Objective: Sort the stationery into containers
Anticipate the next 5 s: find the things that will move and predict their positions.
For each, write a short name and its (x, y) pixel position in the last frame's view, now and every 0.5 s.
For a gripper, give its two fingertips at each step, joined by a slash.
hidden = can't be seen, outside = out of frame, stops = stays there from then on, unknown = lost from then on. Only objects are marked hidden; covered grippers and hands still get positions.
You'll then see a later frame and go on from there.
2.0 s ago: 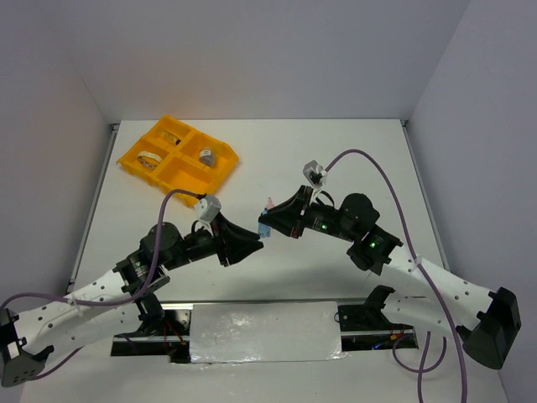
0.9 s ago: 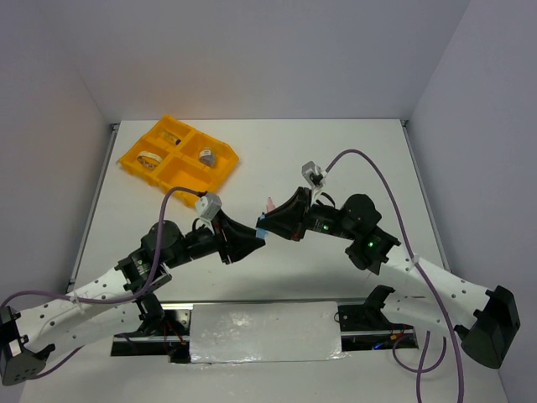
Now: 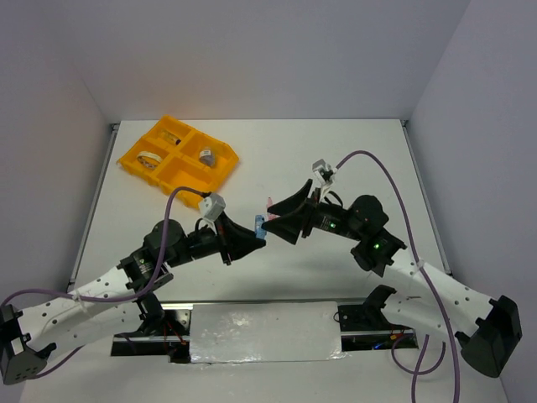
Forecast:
blue correction tape pen: (260, 228) (261, 238) (267, 245) (268, 246) (268, 244) (268, 242) (273, 236) stops
robot's left gripper: (264, 238)/(265, 240) (262, 249)/(262, 252) (268, 259)/(268, 262) (269, 259)/(269, 262) (268, 260)/(268, 263) (268, 257)/(268, 260) (272, 250)/(272, 252) stops
robot's right gripper: (263, 222)/(268, 208) (277, 222)/(281, 232) (293, 217)/(284, 226) (285, 221)/(279, 233) (270, 226)/(268, 232) (270, 222)/(270, 223) (273, 214)/(273, 213) (273, 223)/(274, 220) stops

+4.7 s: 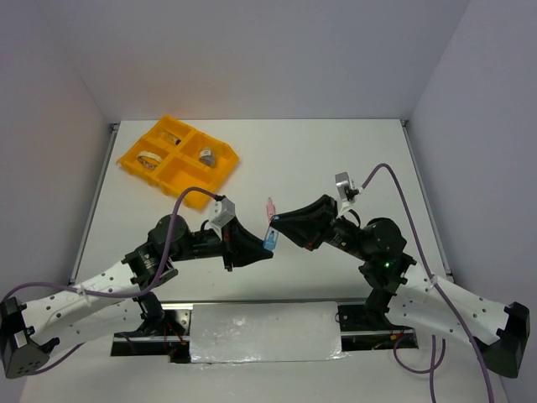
blue correction tape pen: (272, 233) (271, 235) (270, 237) (268, 236) (267, 235) (265, 232) (257, 212) hidden hidden (192, 189) (192, 189)
robot's left gripper: (272, 248)/(272, 251) (272, 247)/(273, 249) (269, 251)/(270, 254) (267, 248)/(268, 251) (268, 244)/(269, 247) (264, 239)/(265, 241) (263, 225)/(265, 227) (202, 167)/(205, 166) (182, 184)/(190, 179) (173, 179)/(193, 165) (174, 201)/(201, 196)
robot's right gripper: (271, 220)/(271, 218) (270, 221)/(270, 218) (267, 228)/(267, 225) (265, 227)/(265, 224) (264, 230)/(264, 228) (262, 226)/(262, 224) (263, 210)/(274, 197) (299, 197)/(315, 192) (297, 208)/(315, 204) (287, 212)/(307, 210) (270, 222)/(292, 219)

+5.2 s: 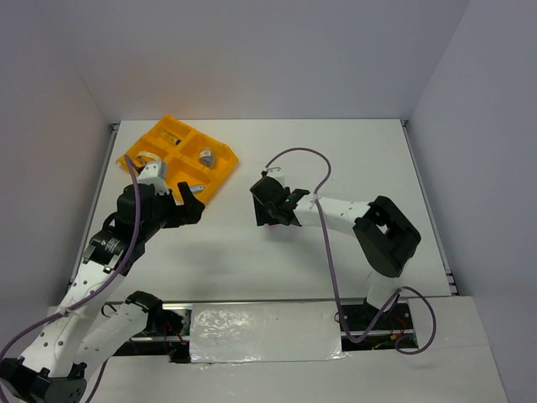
pink correction tape pen: (271, 213) hidden (259, 217) (251, 223) (248, 218) (248, 218) (246, 219) (244, 220) (240, 207) (244, 213) (246, 216)
robot's left gripper: (175, 207)/(202, 204) (178, 208)/(205, 206) (203, 208)/(224, 204) (237, 205)/(251, 202) (242, 204)/(246, 204) (243, 204)/(248, 203) (247, 202)/(247, 202) (241, 203)/(241, 203) (239, 191)/(239, 191) (244, 198)/(244, 198) (244, 198)/(244, 198)
robot's right gripper: (263, 219)/(281, 216) (269, 221)/(276, 220) (263, 231)/(269, 228) (253, 238)/(259, 234) (250, 233)/(256, 230) (249, 234)/(256, 231) (248, 235)/(255, 232) (246, 240)/(252, 236) (246, 246)/(269, 233) (251, 231)/(263, 226) (244, 229)/(252, 226)

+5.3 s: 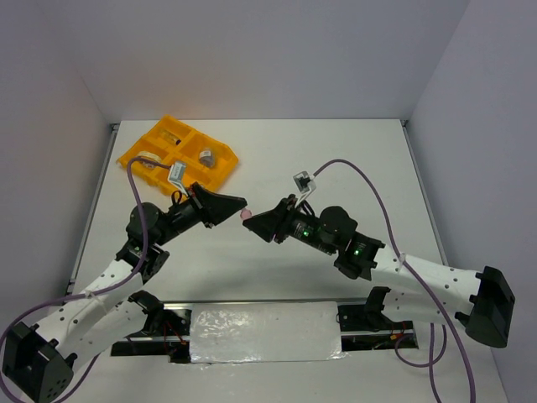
pink correction tape pen: (247, 217) (245, 219) (249, 214) (255, 201) (236, 197) (235, 209) (238, 213) (237, 212) (230, 209) (228, 209) (234, 207)
robot's left gripper: (245, 201)/(245, 201) (244, 202)/(245, 202) (221, 196)/(234, 192) (230, 215)/(231, 213) (251, 226)/(253, 222) (251, 219)/(254, 214) (248, 214)/(252, 213) (243, 212)/(249, 213) (238, 212)/(244, 213) (231, 209)/(238, 213) (227, 211)/(238, 218)
robot's right gripper: (244, 221)/(249, 218) (242, 223)/(244, 221) (254, 217)/(257, 216) (255, 209)/(258, 209) (233, 198)/(235, 196) (238, 225)/(239, 224) (243, 230)/(244, 228) (241, 229)/(243, 227) (234, 224)/(236, 223) (232, 223)/(234, 221) (237, 219)/(239, 217)

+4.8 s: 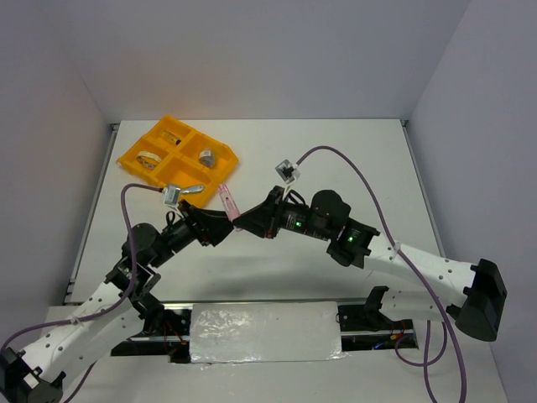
pink correction tape pen: (230, 207) (242, 208) (245, 220) (243, 228) (240, 230) (234, 226) (227, 222) (218, 207) (205, 183) (192, 175) hidden
robot's left gripper: (229, 213)/(239, 218) (221, 209)/(234, 217) (227, 198)/(237, 221) (239, 203)/(242, 216) (240, 207)/(241, 211) (236, 209)/(237, 212) (227, 201)/(228, 204) (229, 202)/(231, 204) (200, 164)/(204, 162) (178, 164)/(181, 162) (166, 173)/(189, 158)
robot's right gripper: (234, 220)/(236, 218) (243, 220)/(245, 218) (251, 234)/(253, 231) (249, 240)/(250, 237) (243, 241)/(243, 237) (237, 234)/(238, 231) (227, 227)/(228, 224) (222, 225)/(231, 205) (260, 206)/(278, 202) (299, 212)/(317, 206) (307, 207)/(334, 208)

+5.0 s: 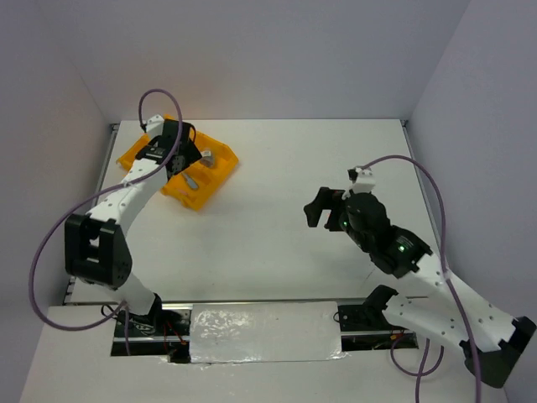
orange correction tape pen: hidden (344, 226) (343, 227) (335, 237) (333, 238) (333, 238) (333, 238) (330, 238) (303, 234) (270, 230) (259, 233)
robot's left gripper: (166, 171)/(190, 156) (180, 202)/(207, 198) (188, 211)/(214, 211) (188, 211)/(214, 211) (188, 212)/(214, 211) (188, 212)/(214, 211) (188, 212)/(214, 212) (188, 212)/(214, 212) (199, 212)/(223, 213) (238, 208)/(251, 209) (247, 213)/(258, 213)
robot's right gripper: (307, 207)/(335, 208) (323, 207)/(350, 207) (324, 223)/(346, 220) (330, 221)/(333, 221) (319, 220)/(334, 221) (332, 219)/(350, 229) (330, 230)/(345, 238) (331, 230)/(340, 234) (304, 225)/(310, 226) (261, 225)/(266, 221) (248, 225)/(254, 220)

